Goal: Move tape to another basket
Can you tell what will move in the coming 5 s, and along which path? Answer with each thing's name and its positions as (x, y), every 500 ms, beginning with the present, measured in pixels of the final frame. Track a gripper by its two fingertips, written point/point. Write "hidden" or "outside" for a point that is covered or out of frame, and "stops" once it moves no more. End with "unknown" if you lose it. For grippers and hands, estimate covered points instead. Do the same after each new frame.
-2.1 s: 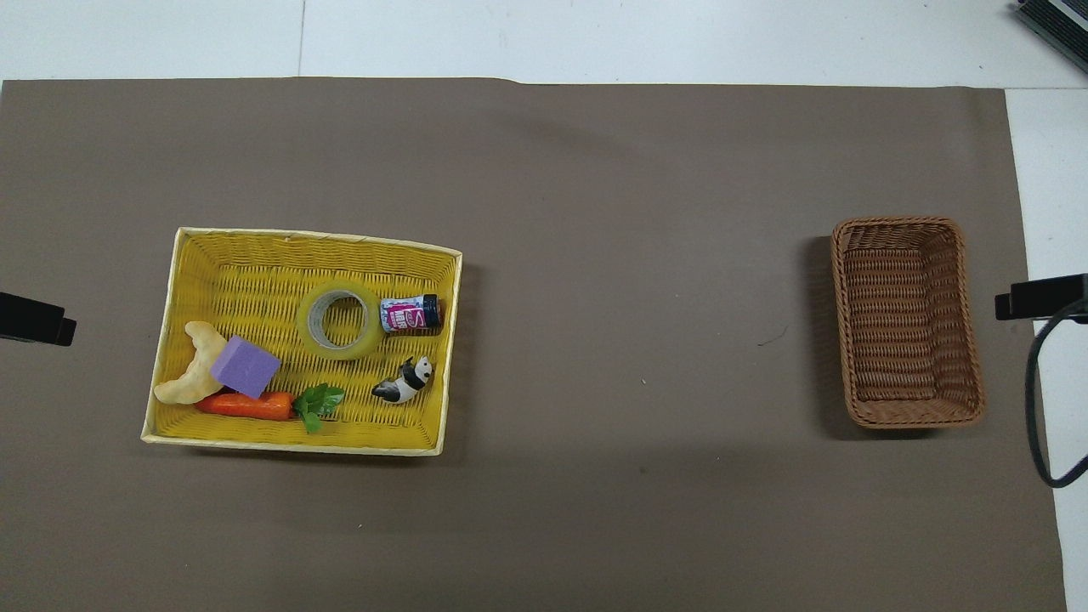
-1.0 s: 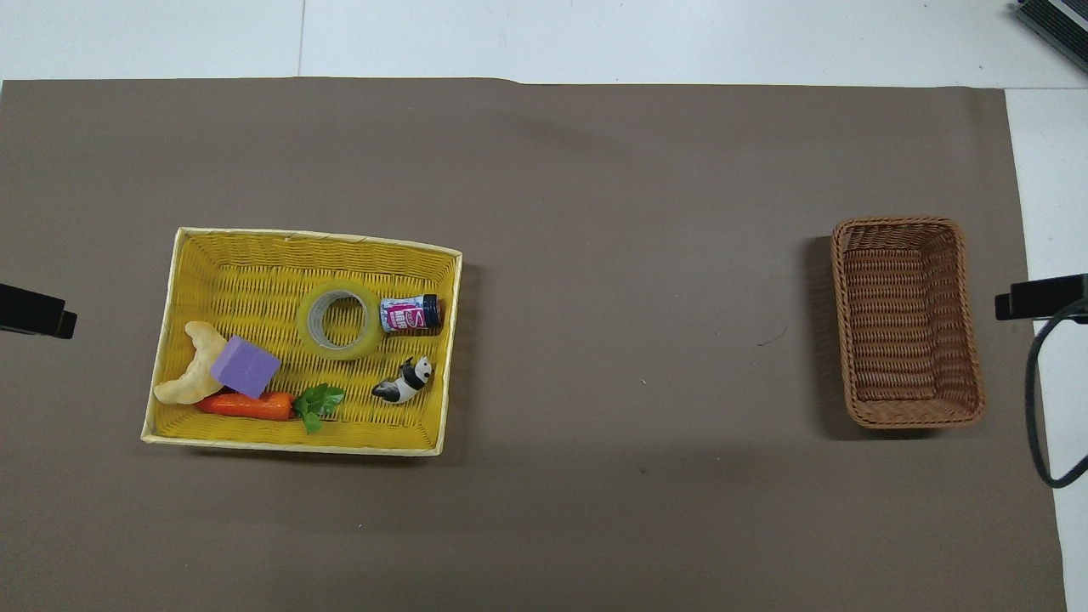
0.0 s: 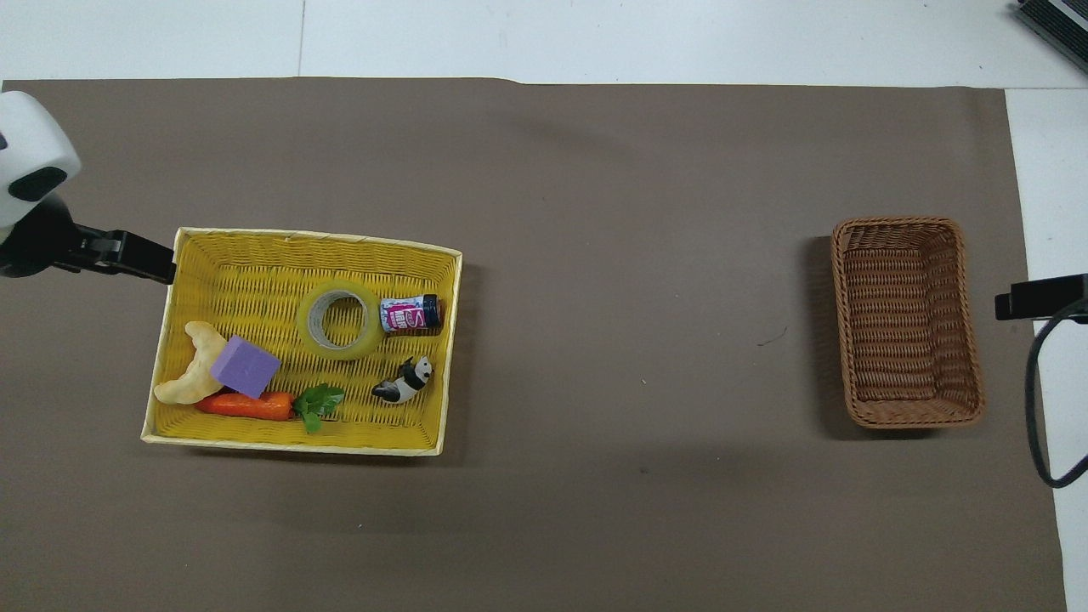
yellow tape roll: (342, 321) (342, 321) (342, 321) (342, 316) (337, 304) (322, 282) (405, 300) (524, 307) (612, 334) (645, 350) (648, 352)
robot's left gripper: (167, 272)/(79, 262) (258, 283)/(184, 271) (317, 304)/(254, 297) (332, 324)/(312, 325) (313, 305)/(299, 306) (286, 288)/(269, 289) (378, 311)/(362, 315) (508, 310)/(493, 314) (588, 332)/(573, 332) (625, 351)/(609, 350) (624, 351)/(608, 350)
robot's right gripper: outside/(1005, 307) outside/(1005, 307) outside/(1005, 307) outside/(1005, 307) outside/(1005, 307) outside/(1005, 307) outside/(1005, 307) outside/(1002, 312) (1046, 325)/(950, 335) (904, 311)/(822, 336) (776, 289)/(707, 310)

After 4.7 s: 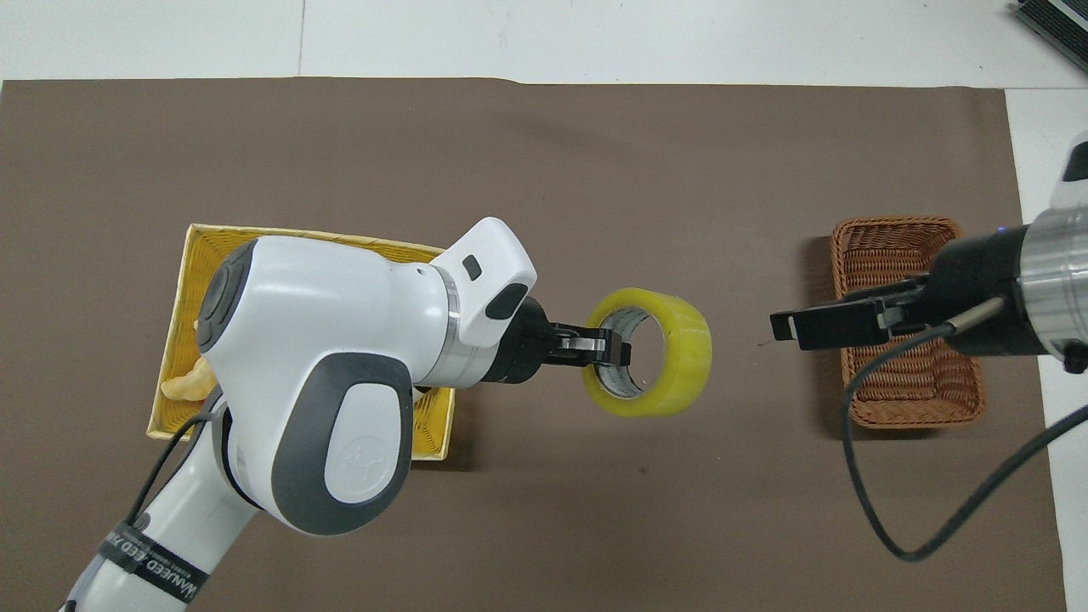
yellow tape roll: (648, 352) (648, 352) (648, 352) (649, 350) (654, 353) (683, 351) (817, 326) (887, 267) (901, 280) (888, 291) (890, 295)
robot's left gripper: (624, 351)/(608, 350) (624, 351)/(609, 350) (624, 351)/(609, 350) (628, 348)/(612, 348) (644, 337)/(590, 337) (570, 286)/(509, 304) (377, 249)/(313, 264) (212, 245)/(130, 254) (89, 297)/outside stops
robot's right gripper: (850, 301)/(776, 323) (748, 284)/(679, 303) (713, 302)/(645, 326) (694, 308)/(653, 327) (699, 310)/(659, 327) (714, 306)/(676, 321) (866, 297)/(836, 310) (931, 246)/(904, 246) (939, 261)/(919, 262) (918, 270)/(900, 272) (926, 271)/(899, 279)

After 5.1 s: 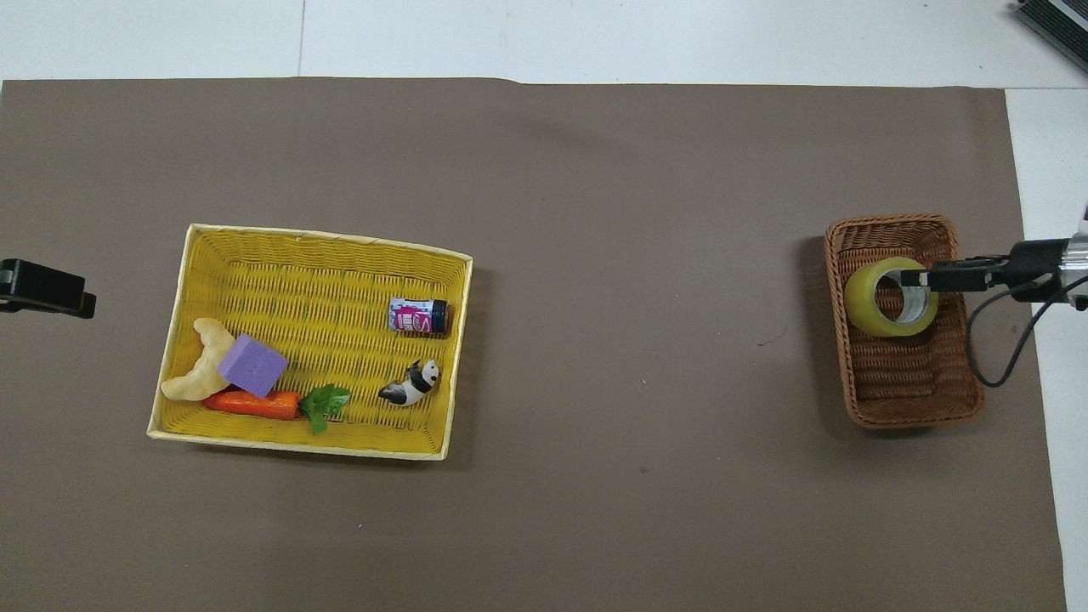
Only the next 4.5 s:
robot's right gripper: (932, 269)/(901, 278) (978, 229)/(930, 244) (948, 238)/(882, 246) (998, 295)/(915, 289) outside/(1001, 299) (1077, 328)/(976, 318) outside/(990, 314) outside/(985, 324) outside/(985, 334) (1085, 315)/(979, 315)

